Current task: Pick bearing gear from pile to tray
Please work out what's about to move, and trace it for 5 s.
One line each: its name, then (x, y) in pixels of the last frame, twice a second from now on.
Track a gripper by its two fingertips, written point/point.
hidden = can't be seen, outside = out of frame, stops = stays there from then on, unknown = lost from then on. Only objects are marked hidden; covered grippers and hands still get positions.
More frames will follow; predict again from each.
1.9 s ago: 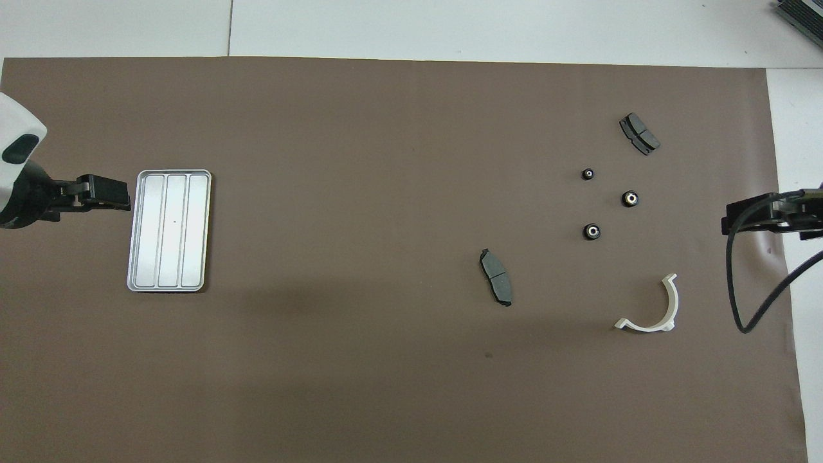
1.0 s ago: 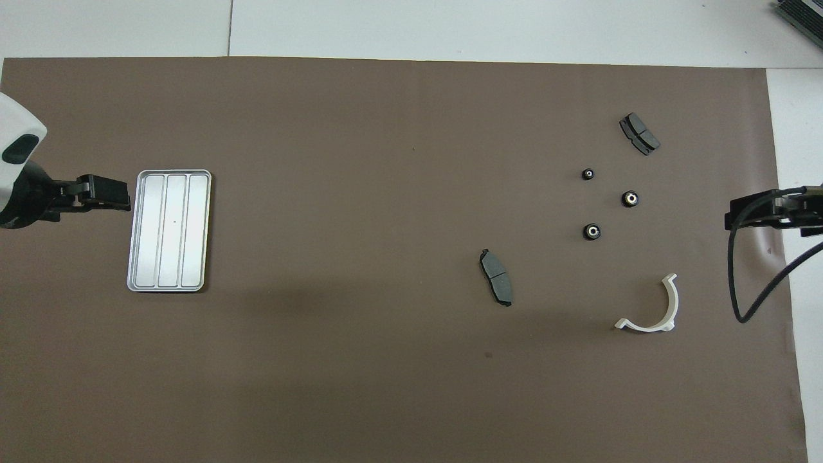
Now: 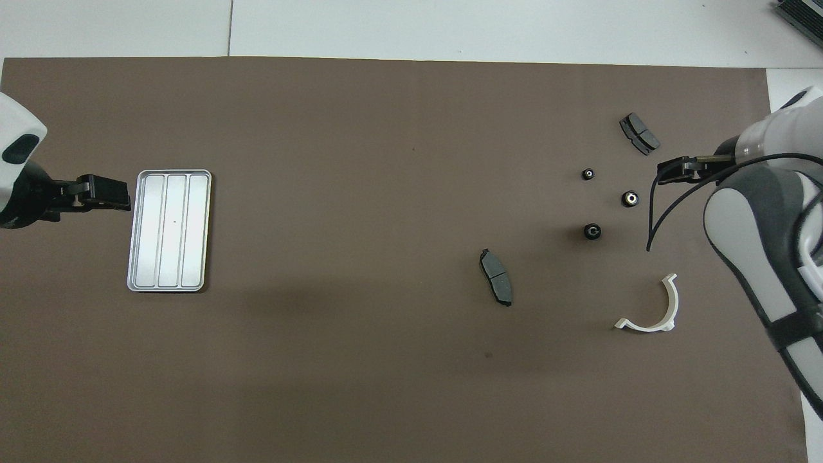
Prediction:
robot's right gripper: (693, 172)/(642, 172) (636, 161)/(591, 163) (614, 167)/(573, 170) (602, 173)/(578, 175) (601, 174)/(580, 175) (598, 173)/(586, 174) (597, 173)/(586, 173) (561, 161)/(549, 160) (455, 184)/(444, 181) (389, 207)/(379, 203) (398, 212)/(377, 204)

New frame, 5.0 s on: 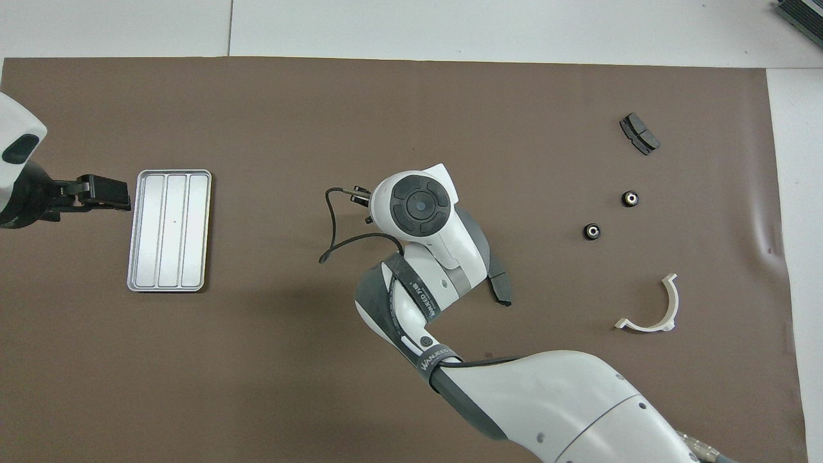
robot's left gripper: (120, 201)/(52, 211) (119, 201)/(51, 211) (149, 202)/(82, 211) (246, 191)/(186, 200) (317, 173)/(262, 181) (371, 167)/(322, 176) (396, 171)/(350, 179) (410, 196)/(366, 200) (406, 193)/(362, 198) (403, 197)/(364, 200) (396, 203)/(367, 203)
robot's right gripper: (399, 212)/(376, 204) (444, 195)/(400, 182) (599, 154)/(546, 153) (659, 175)/(612, 181) (658, 191)/(615, 199) (657, 195)/(617, 203) (647, 196)/(619, 201) (645, 196)/(623, 200) stops

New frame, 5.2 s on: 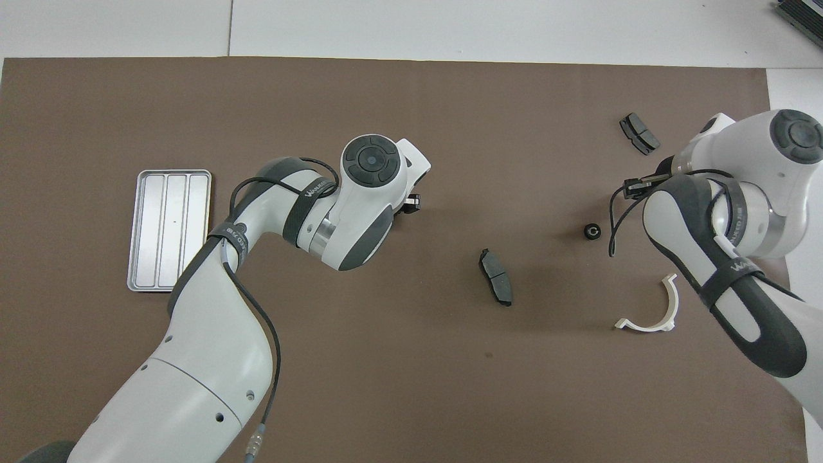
small black bearing gear: hidden hidden hidden (352, 163) (271, 174) (177, 194) (172, 213) (172, 219) hidden hidden (172, 220)
robot's left gripper: (393, 206)/(369, 206) (390, 207)/(374, 207) (387, 207)/(376, 206) (344, 177)/(332, 178) (227, 172)/(214, 173) (161, 198)/(149, 198) (167, 213)/(155, 213) (182, 210)/(152, 209) (253, 187)/(211, 189) (342, 180)/(305, 185) (381, 184)/(350, 188)
robot's right gripper: (644, 190)/(628, 192) (644, 189)/(627, 191) (633, 184)/(616, 184) (568, 181)/(550, 178) (466, 189)/(450, 183) (397, 209)/(382, 203) (397, 211)/(376, 203) (438, 194)/(396, 179) (551, 167)/(502, 160) (621, 190)/(575, 200) (618, 220)/(576, 231)

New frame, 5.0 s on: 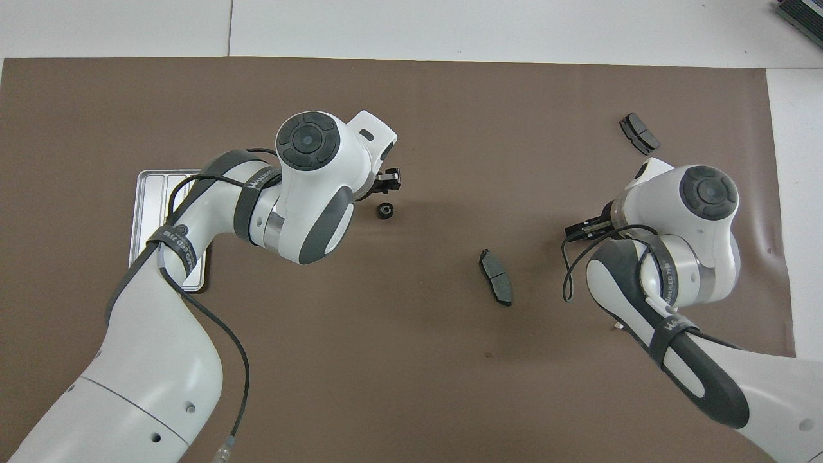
black bearing gear: (386, 210) hidden hidden hidden hidden hidden (332, 169) (231, 177) (169, 220) (171, 253) (170, 257)
robot's left gripper: (382, 184)/(352, 188) (404, 199)/(370, 201) (403, 202)/(371, 204) (400, 204)/(371, 206) (395, 206)/(375, 207) (392, 204)/(375, 205) (327, 169)/(309, 172) (216, 182)/(198, 183) (163, 225)/(145, 223) (172, 253)/(155, 250) (179, 245)/(144, 240)
robot's right gripper: (617, 221)/(575, 232) (612, 226)/(577, 236) (606, 230)/(578, 236) (600, 231)/(584, 235) (598, 228)/(583, 232) (601, 220)/(585, 222) (571, 208)/(554, 204) (473, 207)/(456, 199) (390, 219)/(375, 212) (385, 221)/(361, 210) (454, 189)/(410, 174)

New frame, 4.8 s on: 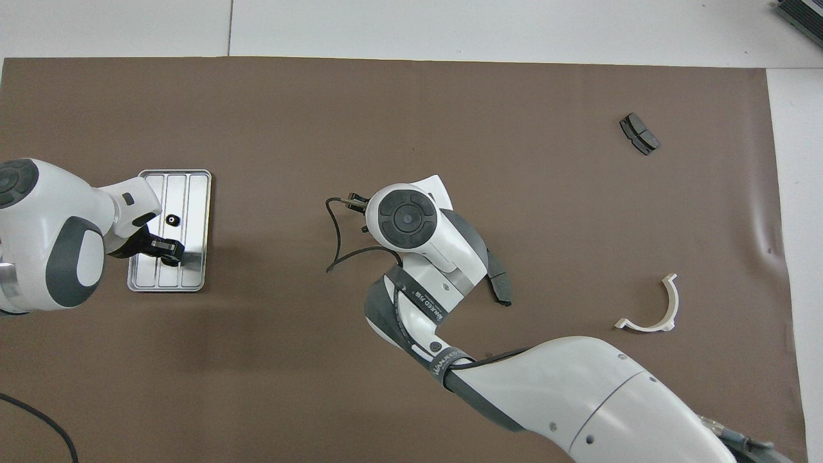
robot's left gripper: (173, 252)/(151, 249) (213, 229)/(178, 226) (297, 213)/(262, 215) (356, 188)/(323, 191) (377, 184)/(345, 188) (385, 197)/(354, 199) (388, 205)/(356, 207) (389, 210)/(357, 212) (391, 217)/(361, 218) (387, 218)/(361, 217) (385, 214)/(360, 212)
robot's right gripper: (405, 221)/(364, 206) (533, 161)/(483, 148) (592, 149)/(539, 136) (705, 156)/(643, 146) outside/(763, 185) outside/(761, 207) (822, 229)/(747, 225) (820, 230)/(745, 226) (819, 230)/(744, 226) (819, 230)/(744, 226) (809, 219)/(736, 215)

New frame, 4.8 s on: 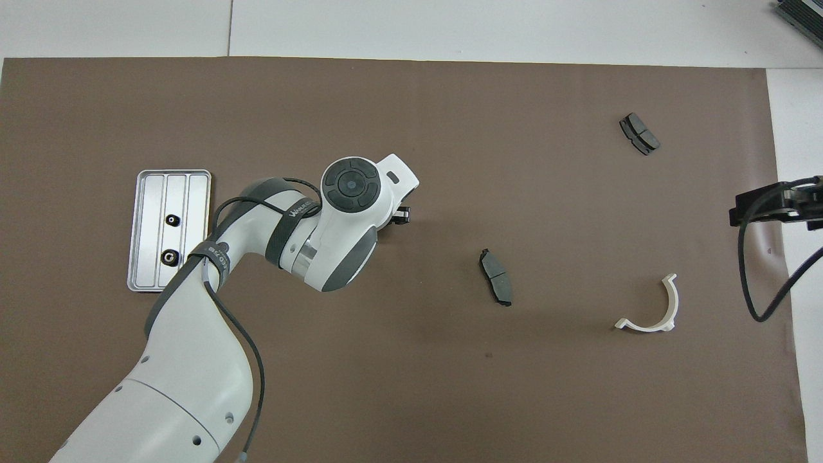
black bearing gear: hidden hidden hidden hidden hidden hidden hidden (303, 177) (221, 186) (188, 205) (184, 203)
robot's left gripper: (385, 215)/(360, 214) (386, 211)/(361, 209) (389, 215)/(362, 211) (391, 220)/(365, 215) (388, 221)/(369, 218) (384, 220)/(370, 218) (375, 213)/(361, 211) (293, 172)/(278, 173) (202, 194)/(186, 192) (181, 206)/(166, 203) (186, 200)/(150, 194)

